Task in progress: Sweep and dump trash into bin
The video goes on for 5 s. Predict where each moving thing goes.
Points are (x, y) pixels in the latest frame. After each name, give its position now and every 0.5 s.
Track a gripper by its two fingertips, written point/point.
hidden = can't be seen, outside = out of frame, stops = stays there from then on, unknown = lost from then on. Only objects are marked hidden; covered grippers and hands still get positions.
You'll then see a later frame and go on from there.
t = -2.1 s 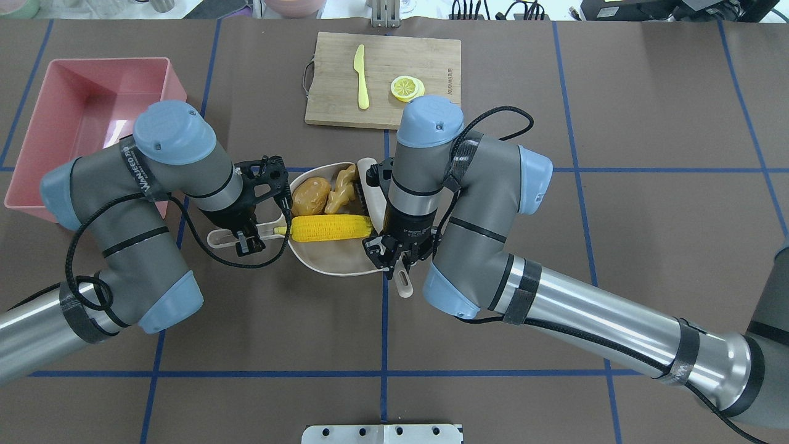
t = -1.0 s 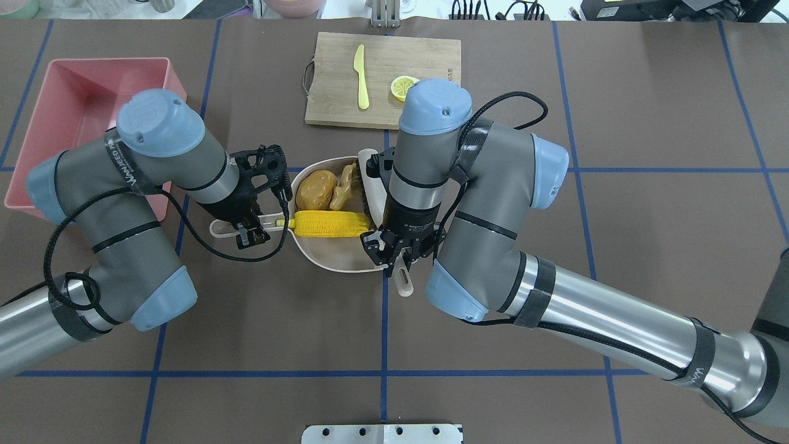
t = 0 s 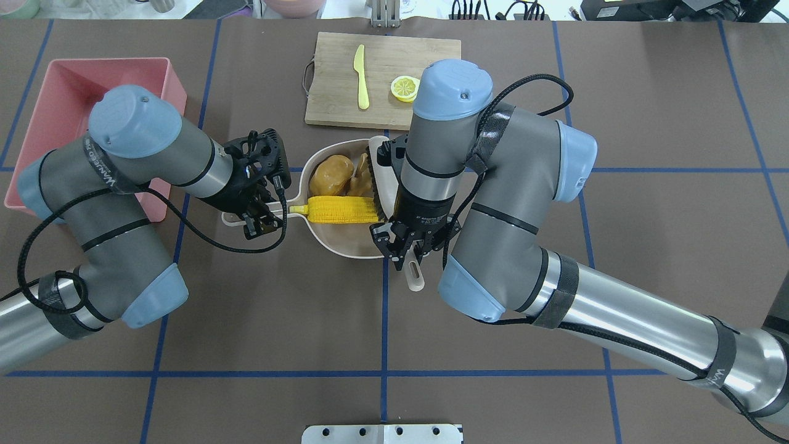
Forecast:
beige dustpan: (332, 201) (336, 191) (338, 184) (345, 162) (290, 99) (231, 39) (129, 36) (63, 54) (14, 83) (0, 126) (4, 150)
white brush with black bristles: (392, 207) (402, 200) (440, 183) (516, 161) (611, 143) (704, 129) (748, 178) (762, 207) (763, 226) (732, 220) (709, 210)
yellow corn cob: (345, 210) (350, 201) (354, 196) (362, 174) (310, 116) (255, 59) (163, 58) (95, 72) (38, 94) (11, 124) (22, 139)
brown potato: (330, 176) (329, 166) (332, 160) (336, 139) (275, 80) (210, 23) (108, 24) hidden hidden hidden hidden
tan ginger root: (362, 176) (367, 163) (373, 152) (378, 129) (323, 69) (265, 12) (175, 12) (102, 29) (38, 54) (9, 88) (36, 113)
robot's left gripper: (276, 209)/(279, 225) (276, 199)/(280, 215) (279, 195)/(283, 211) (284, 181)/(289, 197) (253, 142)/(261, 158) (164, 79)/(173, 95) (61, 72)/(72, 86) outside outside outside outside
robot's right gripper: (396, 268)/(410, 266) (405, 266)/(420, 263) (442, 250)/(458, 248) (534, 227)/(549, 221) (656, 195)/(672, 189) (710, 190)/(725, 188) (755, 243)/(771, 243) (774, 269)/outside (774, 289)/(788, 289) (741, 281)/(755, 280) (713, 266)/(726, 265)

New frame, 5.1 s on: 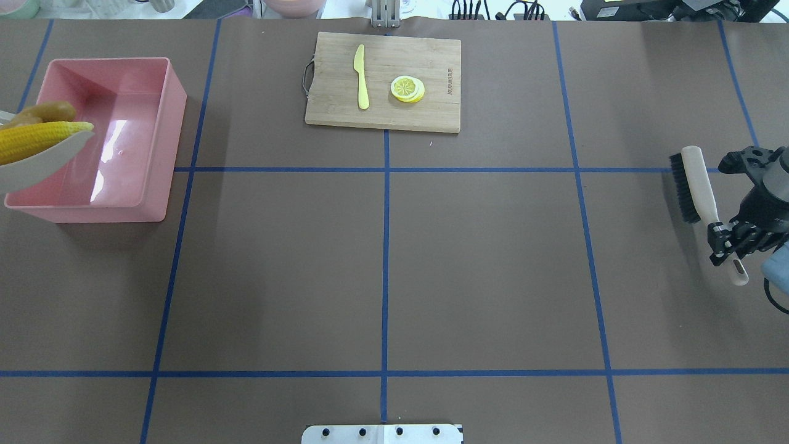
beige dustpan: (5, 154) (11, 183) (15, 198) (16, 179) (18, 159) (39, 143) (116, 162) (202, 210) (279, 259) (324, 293) (316, 311)
yellow corn cob: (25, 142) (41, 150) (100, 140) (105, 138) (110, 135) stops
brown potato: hidden (13, 135) (80, 133) (79, 133) (78, 132) (78, 132) hidden (78, 132) stops
tan ginger root: (41, 117) (95, 157) (101, 172) (99, 178) (97, 184) (96, 187) (96, 187) (96, 187) hidden (96, 187) (96, 187)
robot's left gripper: outside outside outside outside outside outside (17, 190)/(28, 207) (138, 219)/(140, 240) (231, 262)/(230, 283) (266, 289)/(266, 308) (254, 307)/(253, 326)
robot's right gripper: (710, 265)/(723, 265) (704, 265)/(717, 264) (696, 265)/(716, 264) (688, 262)/(721, 260) (689, 249)/(735, 245) (745, 193)/outside outside outside outside outside outside

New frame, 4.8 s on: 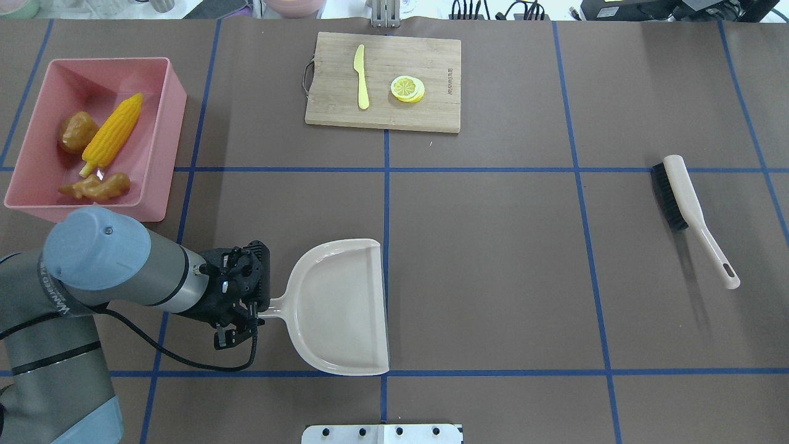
robot's left gripper: (259, 302)/(259, 321) (252, 314)/(251, 333) (253, 309)/(252, 339) (243, 292)/(242, 345) (192, 228)/(198, 280) (77, 142)/(99, 187) outside outside outside outside outside

